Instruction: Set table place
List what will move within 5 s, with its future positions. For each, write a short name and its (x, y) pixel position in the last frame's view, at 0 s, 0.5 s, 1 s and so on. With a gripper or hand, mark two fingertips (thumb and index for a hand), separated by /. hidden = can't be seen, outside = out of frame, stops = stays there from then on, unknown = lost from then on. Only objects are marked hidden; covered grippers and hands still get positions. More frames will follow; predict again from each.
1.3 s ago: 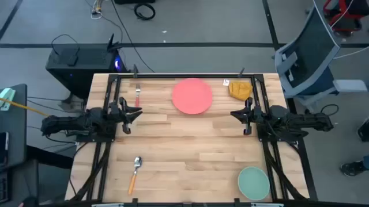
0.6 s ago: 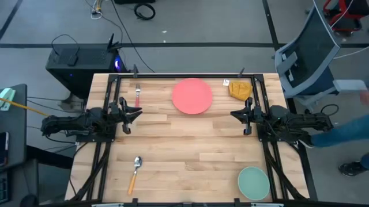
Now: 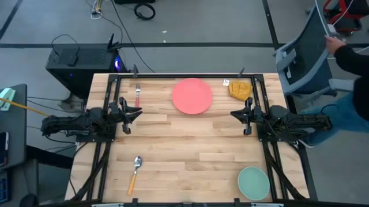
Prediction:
blue and grey office chair: (311, 63) (314, 61) (317, 59) (320, 58) (322, 59) stops
robot's left gripper: (142, 109)/(143, 112) (142, 109)/(143, 112) (142, 109)/(143, 112) (137, 99)/(137, 99) (150, 102)/(150, 102) (167, 104)/(168, 106) (174, 105)/(175, 111) (182, 109)/(182, 114) (183, 109)/(184, 114) (183, 107)/(183, 109) (183, 110)/(183, 111)

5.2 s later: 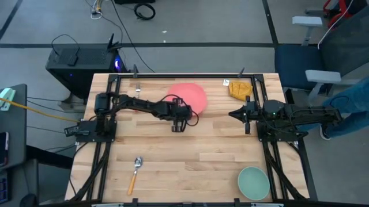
pink plate: (186, 101) (186, 112) (185, 122) stops
robot's left gripper: (183, 116)/(183, 117) (182, 136)/(182, 137) (183, 141)/(183, 143) (185, 140)/(185, 145) (193, 136)/(193, 141) (196, 123)/(197, 128) (197, 126)/(198, 133) (199, 131)/(200, 136) stops
robot's right gripper: (228, 114)/(228, 113) (228, 116)/(228, 115) (228, 117)/(228, 116) (228, 117)/(228, 116) (233, 116)/(233, 115) (252, 138)/(252, 138) (263, 163)/(262, 163) (254, 167)/(252, 162) (248, 171)/(245, 166) (249, 172)/(246, 167) (243, 171)/(243, 171)

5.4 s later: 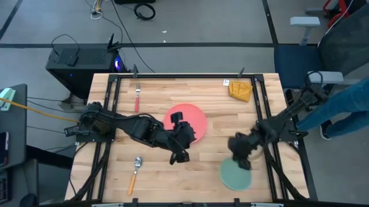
green bowl: (235, 174) (204, 135) (187, 119) stops
blue and grey office chair: (324, 60) (323, 60) (323, 60) (322, 55) (321, 50) (321, 46) stops
hand on the left: outside outside outside outside outside outside (312, 75)/(311, 82) (293, 61)/(294, 68) (280, 40)/(280, 45) (270, 19)/(270, 24) outside
robot's left gripper: (195, 132)/(196, 137) (179, 122)/(181, 127) (179, 116)/(181, 121) (179, 115)/(181, 120) (179, 115)/(181, 120) (179, 115)/(181, 120) (178, 115)/(180, 120) (155, 133)/(158, 136) (138, 169)/(143, 170) (133, 177)/(137, 178) (132, 175)/(136, 176)
robot's right gripper: (232, 159)/(232, 159) (205, 123)/(205, 123) (189, 109)/(189, 109) (189, 110)/(189, 110) (187, 111)/(187, 111) (188, 109)/(188, 108) (187, 107)/(188, 104) (192, 101)/(193, 96) (202, 108)/(201, 102) (205, 113)/(204, 107) (204, 114)/(203, 108)

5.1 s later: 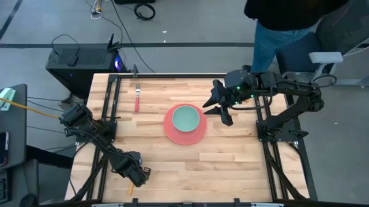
spoon with orange handle: (134, 175) (134, 175) (134, 175) (134, 175) (138, 174) (143, 166) (148, 157) (152, 147) (157, 130) (167, 120) (175, 121)
hand on the left: outside outside outside outside (257, 17)/(255, 21) (251, 14)/(249, 17) (245, 10)/(243, 14) (255, 30)/(254, 36) (285, 50)/(288, 55) (300, 56)/(300, 62) (302, 51)/(301, 56)
robot's left gripper: (133, 174)/(137, 175) (134, 175)/(138, 176) (135, 175)/(136, 176) (135, 176)/(137, 176) (138, 175)/(140, 175) (145, 169)/(147, 169) (150, 158)/(151, 159) (153, 145)/(154, 146) (154, 127)/(155, 127) (168, 115)/(170, 116) (176, 121)/(177, 122)
robot's right gripper: (204, 114)/(203, 108) (204, 114)/(203, 108) (204, 114)/(203, 108) (204, 114)/(203, 108) (204, 114)/(203, 108) (204, 114)/(203, 108) (208, 113)/(207, 107) (213, 108)/(212, 102) (215, 105)/(214, 99) (218, 106)/(217, 100) (219, 107)/(219, 101)

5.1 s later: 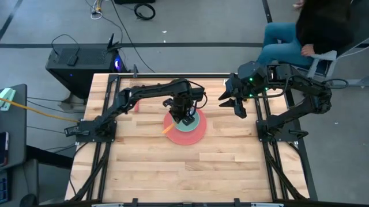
blue and grey office chair: (319, 45) (324, 44) (325, 44) (325, 46) (326, 48) (325, 49) (325, 49) (325, 51) (326, 52) (328, 58) (329, 64)
hand on the right: (294, 6)/(296, 9) (304, 5)/(304, 9) (309, 5)/(307, 9) (309, 6)/(305, 10) (308, 7)/(304, 12) outside outside outside outside outside outside
robot's left gripper: (176, 121)/(177, 123) (176, 122)/(177, 123) (176, 121)/(178, 123) (177, 117)/(179, 119) (175, 96)/(177, 98) (167, 83)/(170, 84) (166, 84)/(169, 84) (142, 96)/(145, 97) (134, 100)/(137, 101) (135, 106)/(139, 107) (134, 105)/(139, 106)
robot's right gripper: (219, 107)/(219, 101) (219, 107)/(219, 101) (219, 107)/(219, 101) (219, 107)/(219, 101) (219, 106)/(219, 100) (219, 106)/(219, 100) (219, 106)/(219, 100) (218, 105)/(218, 99) (215, 98)/(216, 93) (215, 92)/(217, 86) (215, 88)/(217, 84)

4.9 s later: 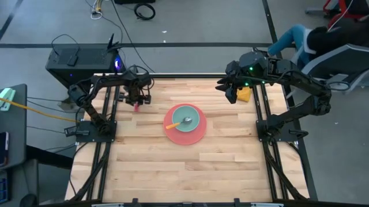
fork with pink handle: (137, 98) (138, 98) (139, 98) (140, 98) (141, 102) (144, 111) (148, 120) (150, 123) stops
blue and grey office chair: (329, 63) (330, 68) (330, 73) (330, 76) (330, 78) (329, 81) stops
hand on the right: outside outside outside outside (362, 40)/(360, 37) (356, 40)/(355, 36) (350, 39)/(349, 36) (348, 39)/(347, 36) (352, 39)/(350, 36) (349, 38)/(347, 35) (346, 37)/(343, 34)
robot's left gripper: (134, 106)/(139, 106) (136, 106)/(141, 106) (138, 105)/(141, 106) (139, 106)/(141, 106) (139, 107)/(141, 107) (141, 114)/(143, 114) (147, 128)/(149, 128) (149, 132)/(152, 132) (148, 133)/(152, 134) (147, 134)/(151, 135) (144, 131)/(145, 131)

